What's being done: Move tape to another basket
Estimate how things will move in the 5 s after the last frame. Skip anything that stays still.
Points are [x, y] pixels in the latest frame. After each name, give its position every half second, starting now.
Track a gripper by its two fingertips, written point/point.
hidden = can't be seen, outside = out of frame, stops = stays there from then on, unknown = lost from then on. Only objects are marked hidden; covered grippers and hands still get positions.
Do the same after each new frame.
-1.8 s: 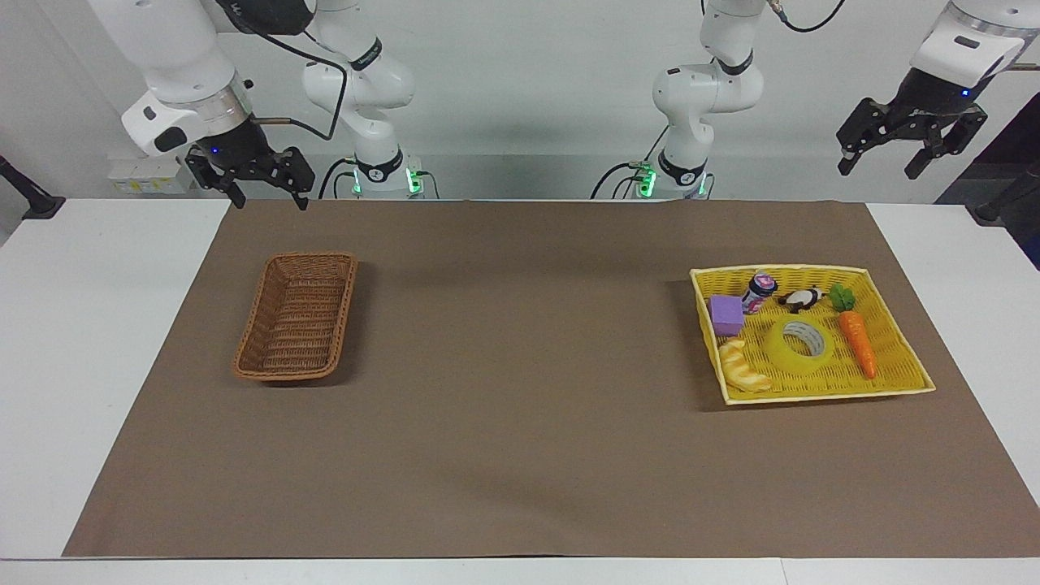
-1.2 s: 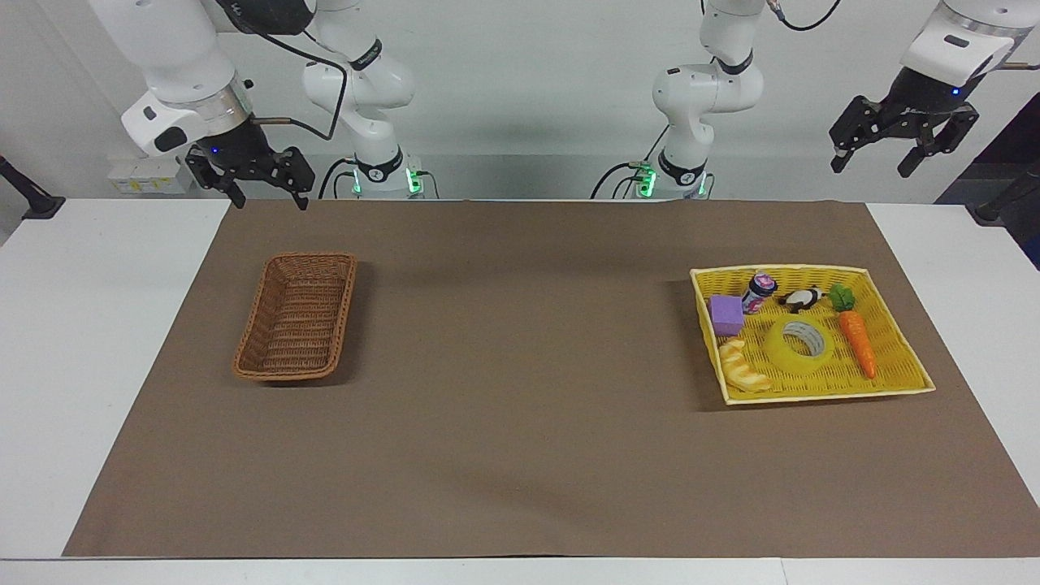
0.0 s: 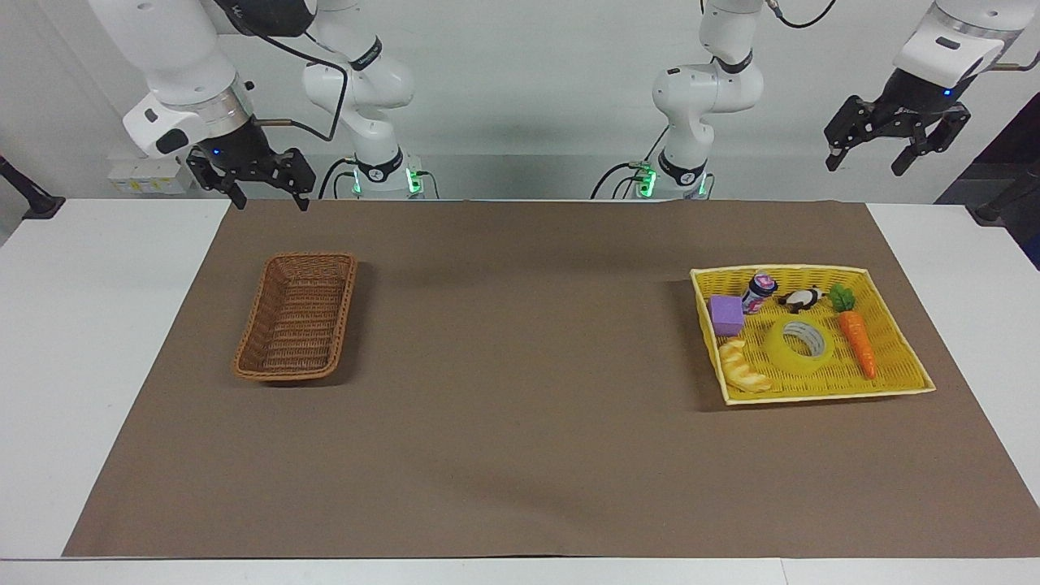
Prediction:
yellow tape roll: [800, 343] [800, 343] [800, 343] [800, 343] [800, 343] [800, 343] [800, 343] [800, 345] [801, 337] [752, 326] [657, 314]
left gripper: [241, 208]/[304, 210] [242, 208]/[306, 210] [245, 209]/[307, 211] [247, 211]/[308, 213] [249, 209]/[311, 211] [250, 209]/[312, 211] [250, 211]/[313, 211] [251, 212]/[314, 212] [255, 213]/[316, 213] [287, 220]/[346, 216] [358, 244]/[407, 231]
right gripper: [830, 169]/[897, 174] [835, 172]/[902, 177] [845, 227]/[907, 232] [843, 278]/[886, 281] [831, 320]/[867, 322] [816, 339]/[852, 340] [808, 342]/[841, 344] [812, 343]/[831, 345] [818, 334]/[829, 335] [770, 321]/[780, 325] [673, 309]/[683, 314]

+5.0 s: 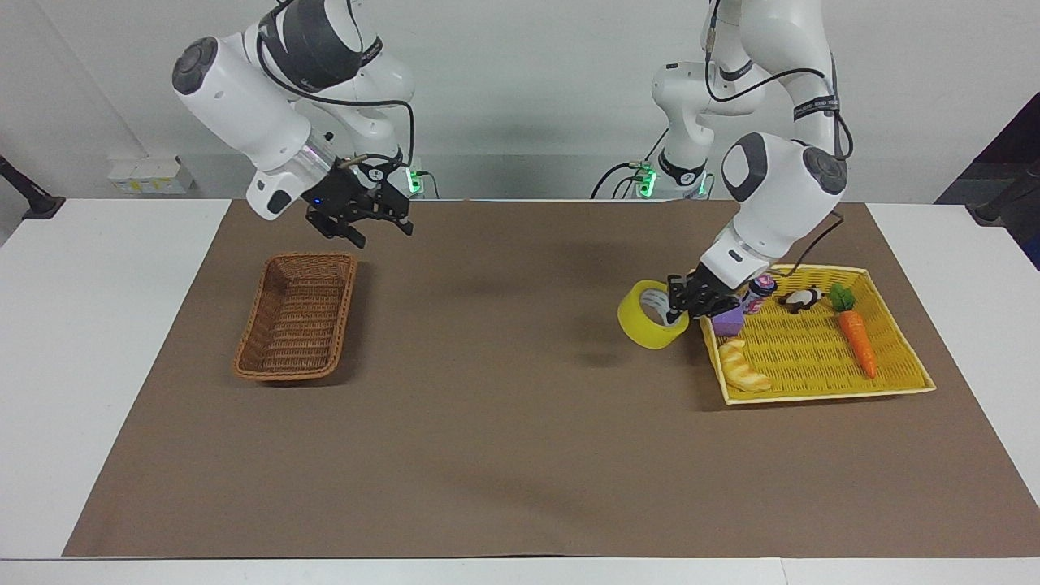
yellow tape roll: [653, 314] [588, 298] [542, 286] [531, 281] [531, 278] [530, 277] [530, 270] [510, 263] [417, 252] [338, 249] [298, 265]
left gripper: [361, 245]/[409, 232] [431, 257]/[472, 244] [482, 267]/[519, 255] [505, 271]/[533, 263] [519, 267]/[533, 264] [521, 265]/[534, 261] [519, 264]/[533, 259] [499, 258]/[513, 253] [404, 248]/[419, 242] [326, 245]/[342, 239] [290, 260]/[308, 256]
right gripper: [670, 309]/[679, 314] [602, 297]/[612, 300] [556, 286]/[566, 289] [546, 281]/[556, 282] [546, 278]/[556, 281] [541, 272]/[569, 289] [575, 273]/[616, 292] [681, 277]/[735, 287] [770, 219]/[836, 228] [822, 181]/[894, 188] [823, 174]/[894, 179]

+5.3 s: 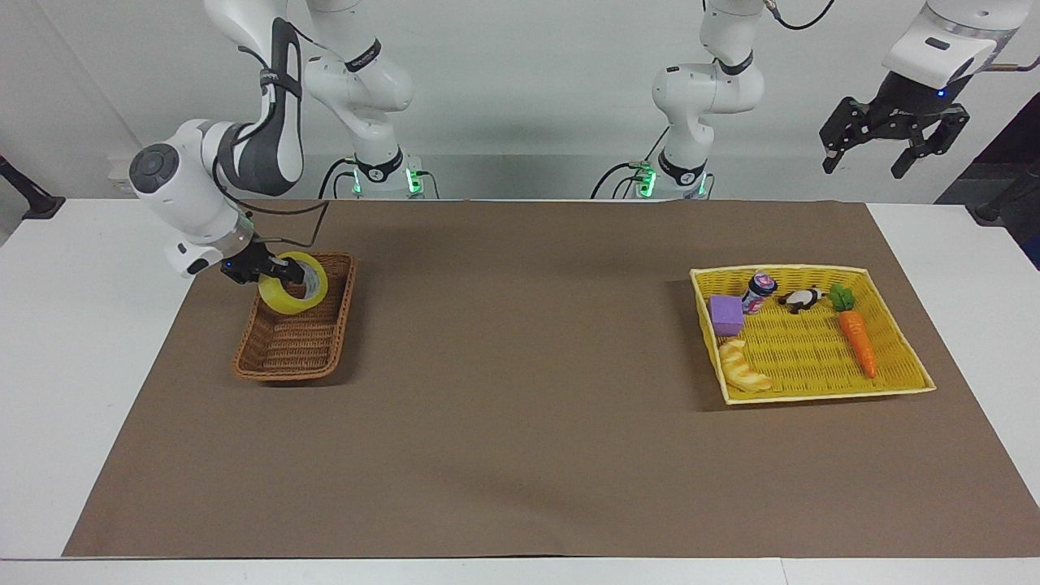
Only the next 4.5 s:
left gripper: [286, 278]/[304, 275] [282, 286]/[306, 288] [266, 283]/[302, 287] [219, 272]/[271, 278] [218, 248]/[277, 256] [225, 216]/[287, 223] [228, 204]/[289, 208] stops

